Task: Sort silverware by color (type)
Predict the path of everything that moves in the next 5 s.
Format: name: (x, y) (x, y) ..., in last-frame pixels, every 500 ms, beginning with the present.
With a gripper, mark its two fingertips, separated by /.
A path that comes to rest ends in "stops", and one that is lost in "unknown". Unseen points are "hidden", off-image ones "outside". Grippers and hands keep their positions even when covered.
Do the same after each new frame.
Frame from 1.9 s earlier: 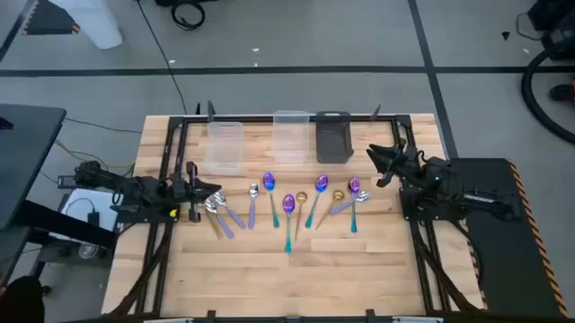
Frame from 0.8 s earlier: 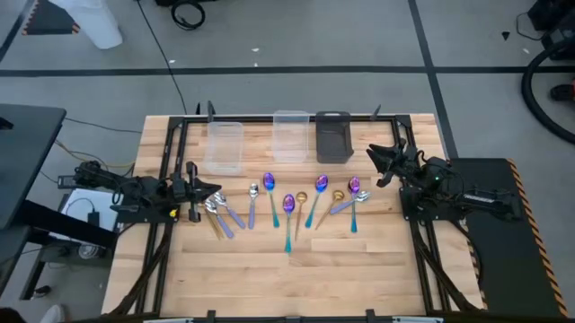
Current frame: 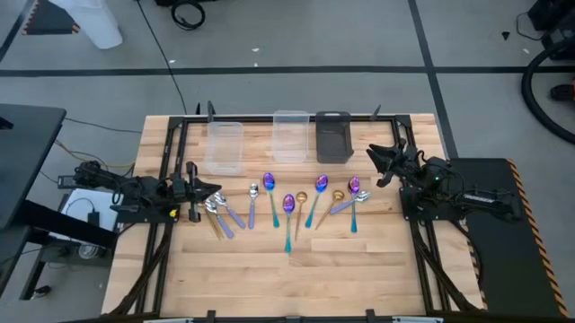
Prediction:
robot's left gripper: (221, 187)/(221, 187) (221, 187)/(221, 187) (219, 185)/(219, 185) (216, 181)/(216, 181) (207, 173)/(207, 173) (207, 166)/(207, 166) (204, 159)/(204, 159) (207, 158)/(207, 158) (216, 158)/(218, 163) (217, 152)/(221, 160) (212, 139)/(217, 145)
robot's right gripper: (367, 149)/(369, 145) (366, 149)/(369, 145) (367, 149)/(369, 145) (367, 149)/(369, 144) (369, 149)/(369, 146) (367, 150)/(368, 146) (362, 142)/(363, 139) (346, 132)/(348, 129) (330, 134)/(332, 131) (320, 149)/(322, 146) (322, 171)/(326, 168)

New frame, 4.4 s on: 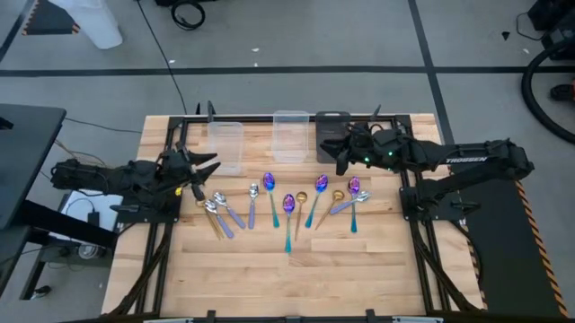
robot's left gripper: (218, 154)/(221, 161) (213, 141)/(218, 148) (212, 139)/(217, 145) (212, 139)/(217, 145) (212, 139)/(217, 146) (212, 140)/(217, 146) (212, 140)/(217, 146) (212, 140)/(217, 146) (213, 141)/(217, 147) (213, 141)/(218, 147) (216, 144)/(220, 151)
robot's right gripper: (320, 146)/(323, 143) (322, 167)/(325, 164) (318, 181)/(322, 179) (306, 187)/(311, 185) (313, 190)/(318, 188) (312, 202)/(323, 198) (311, 203)/(321, 199) (313, 202)/(322, 199) (313, 203)/(318, 201) (315, 203)/(316, 203) (318, 198)/(319, 198)

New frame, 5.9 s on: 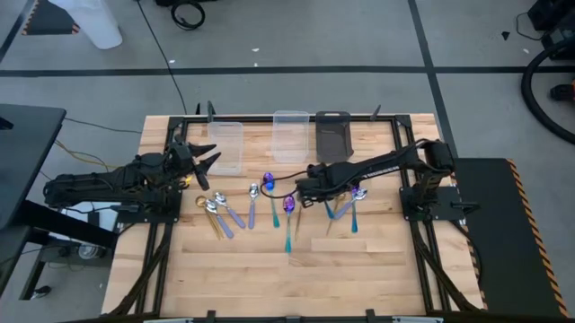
iridescent spoon: (322, 193) (322, 188) (324, 178) (325, 168) (328, 151) (332, 136) (334, 131) stops
robot's left gripper: (217, 146)/(221, 152) (217, 146)/(221, 152) (217, 146)/(221, 152) (217, 146)/(221, 152) (219, 144)/(223, 151) (230, 148)/(234, 155) (226, 141)/(231, 149) stops
robot's right gripper: (321, 193)/(322, 193) (321, 189)/(322, 189) (321, 186)/(322, 185) (324, 173)/(324, 173) (328, 152)/(329, 151) (331, 137)/(332, 136) (335, 128)/(336, 127) stops

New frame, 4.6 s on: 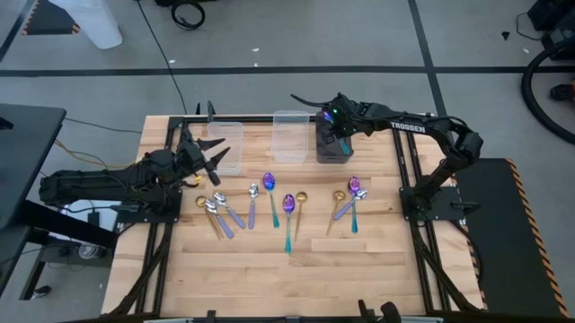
iridescent spoon: (335, 131) (335, 131) (335, 132) (334, 135) (335, 139) (335, 140) (331, 142) stops
robot's right gripper: (335, 130)/(336, 130) (334, 130)/(335, 129) (334, 130)/(335, 130) (333, 131)/(334, 131) (335, 142)/(336, 142) (336, 142)/(337, 142) (332, 142)/(338, 140) (331, 136)/(336, 134) (326, 135)/(332, 133) (314, 147)/(320, 145) (311, 165)/(317, 163)

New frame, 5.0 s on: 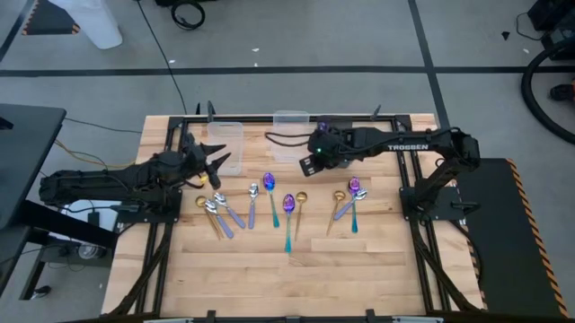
gold spoon: (335, 210) (335, 210) (335, 210) (335, 210) (335, 210) (336, 210) (336, 209) (337, 209) (321, 200) (299, 191) (289, 166)
robot's left gripper: (226, 146)/(230, 153) (229, 159)/(232, 165) (230, 162)/(233, 169) (230, 163)/(233, 169) (230, 163)/(233, 170) (231, 164)/(233, 170) (231, 164)/(233, 170) (232, 170)/(233, 177) stops
robot's right gripper: (311, 165)/(317, 163) (320, 177)/(325, 175) (327, 189)/(333, 187) (334, 200)/(340, 198) (331, 207)/(337, 205) (333, 209)/(339, 207) (334, 206)/(338, 205) (333, 206)/(334, 205) (310, 200)/(311, 200) (294, 188)/(295, 188) (281, 164)/(281, 163)

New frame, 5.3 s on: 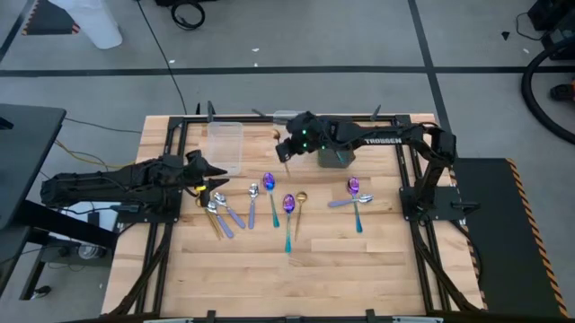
gold spoon: (282, 151) (283, 131) (287, 124) (290, 127) (292, 131) (291, 136) stops
robot's left gripper: (227, 173)/(229, 179) (226, 173)/(228, 180) (227, 173)/(229, 179) (227, 173)/(229, 179) (227, 173)/(229, 179) (227, 172)/(229, 179) (227, 172)/(229, 178) (221, 151)/(225, 157) (221, 142)/(225, 149) (223, 147)/(227, 153) (227, 161)/(230, 168)
robot's right gripper: (278, 147)/(278, 147) (279, 128)/(280, 128) (285, 120)/(285, 120) (286, 124)/(286, 124) (289, 131)/(290, 131) (288, 132)/(291, 130) (281, 136)/(284, 133) (279, 161)/(282, 158) (291, 189)/(295, 185) (320, 198)/(324, 194) (336, 204)/(338, 199)

